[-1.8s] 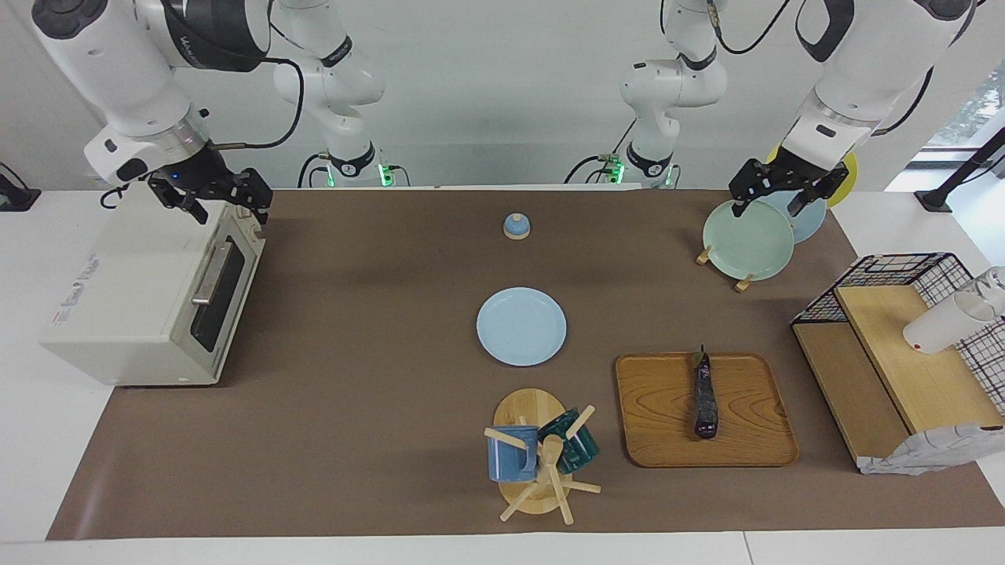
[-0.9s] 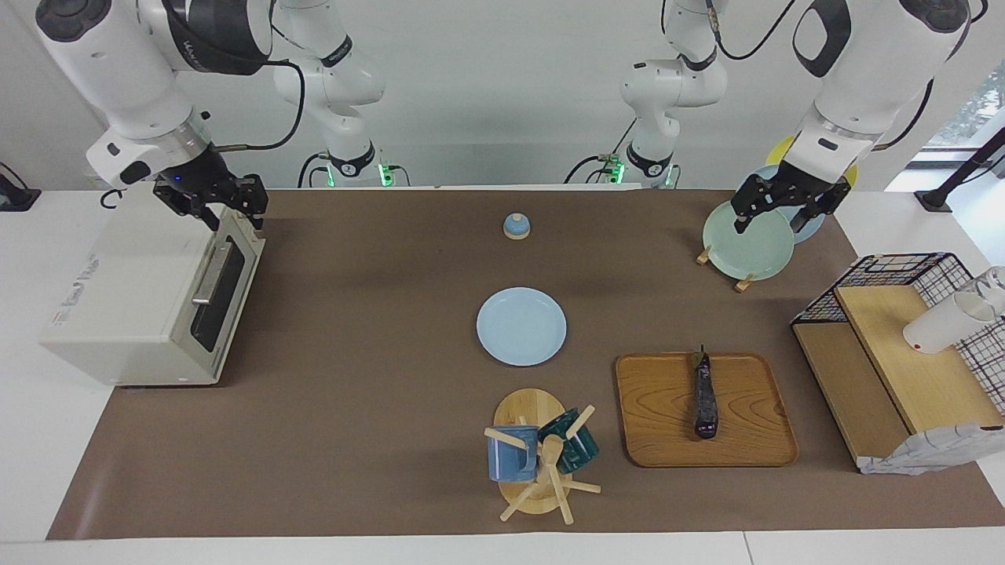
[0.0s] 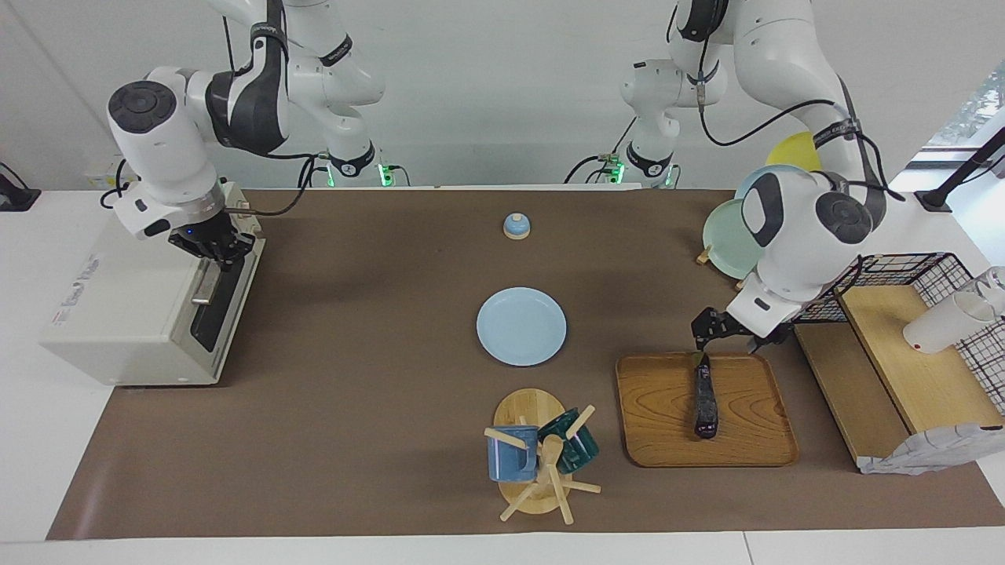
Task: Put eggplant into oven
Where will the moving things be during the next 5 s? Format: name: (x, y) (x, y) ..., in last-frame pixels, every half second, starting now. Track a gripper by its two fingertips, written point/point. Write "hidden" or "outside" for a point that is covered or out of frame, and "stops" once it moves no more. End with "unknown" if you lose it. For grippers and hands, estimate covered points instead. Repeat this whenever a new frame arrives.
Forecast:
dark purple eggplant: (705, 397) (705, 397) (704, 397) (703, 365) (650, 305) (584, 283) (553, 298) (526, 312) stops
oven door with glass window: (221, 293) (221, 293) (234, 297) (253, 305) (268, 315) stops
robot's left gripper: (693, 362)/(739, 367) (688, 382)/(733, 392) (697, 388)/(719, 393) (705, 362)/(719, 365) (640, 277)/(654, 278) (536, 270)/(548, 271) (522, 300)/(534, 301) (519, 298)/(554, 300) (622, 296)/(667, 297) (705, 270)/(752, 270) (729, 218)/(781, 216)
robot's right gripper: (219, 272)/(219, 272) (209, 271)/(209, 271) (237, 275)/(237, 275) (292, 305)/(293, 305) (317, 332)/(317, 332) (342, 332)/(343, 332) (365, 326)/(366, 326) (378, 322)/(390, 322) (426, 313)/(442, 310) (534, 312)/(549, 310) (564, 314)/(580, 310)

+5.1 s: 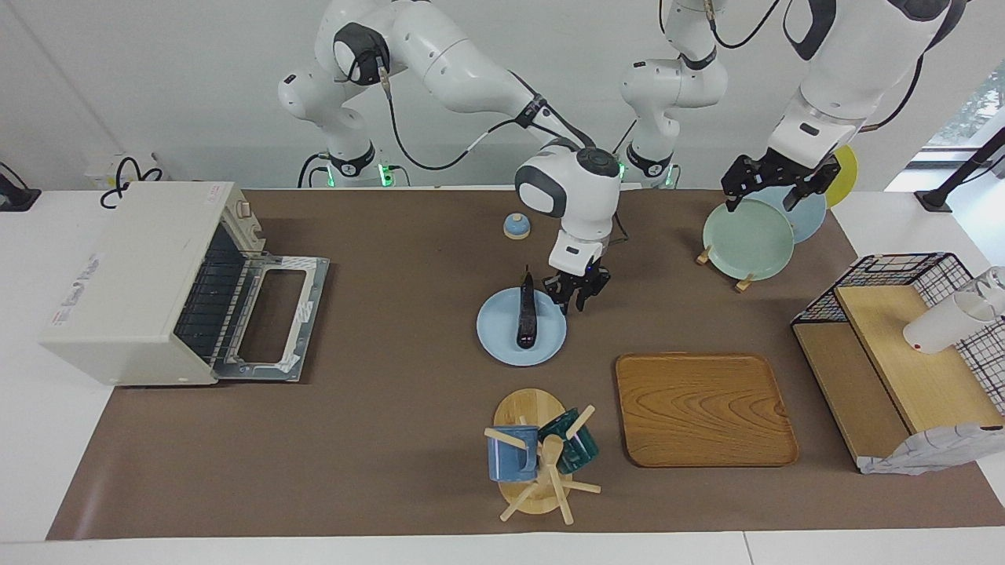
dark purple eggplant: (526, 312) (526, 312) (508, 315) (408, 319) (322, 310) (238, 301) (206, 310) (204, 306) (204, 302) stops
light blue plate: (521, 326) (521, 326) (505, 328) (413, 320) (331, 307) (247, 298) (220, 305) stops
robot's right gripper: (564, 314)/(579, 311) (554, 322)/(568, 319) (546, 319)/(547, 319) (458, 325)/(459, 325) (373, 304)/(374, 304) (290, 292)/(292, 292) (262, 299)/(264, 299) (259, 299)/(261, 299) (261, 295)/(265, 295) (264, 286)/(280, 286) (315, 314)/(315, 314)

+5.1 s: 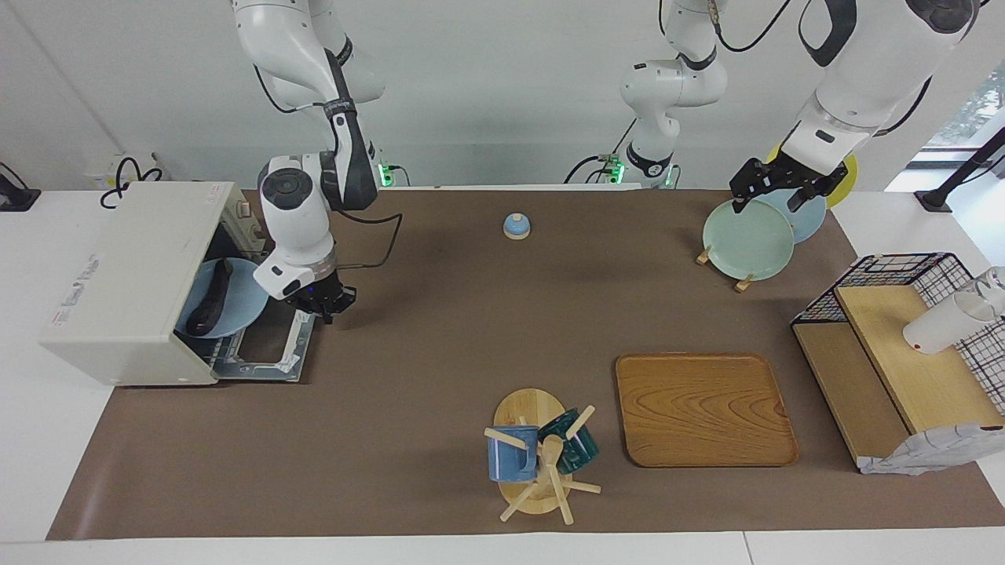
light blue plate: (221, 298) (221, 298) (221, 298) (214, 296) (204, 294) (192, 293) (182, 292) stops
oven door with glass window: (272, 319) (272, 319) (272, 319) (266, 314) (255, 306) (237, 299) (221, 293) stops
robot's right gripper: (326, 320)/(327, 320) (326, 325)/(327, 325) (318, 325)/(319, 325) (315, 325)/(315, 325) (284, 314)/(284, 314) (216, 296)/(216, 296) (215, 288)/(215, 288) (224, 242)/(230, 241) (221, 233)/(255, 231) (212, 222)/(268, 221) (210, 223)/(266, 222)

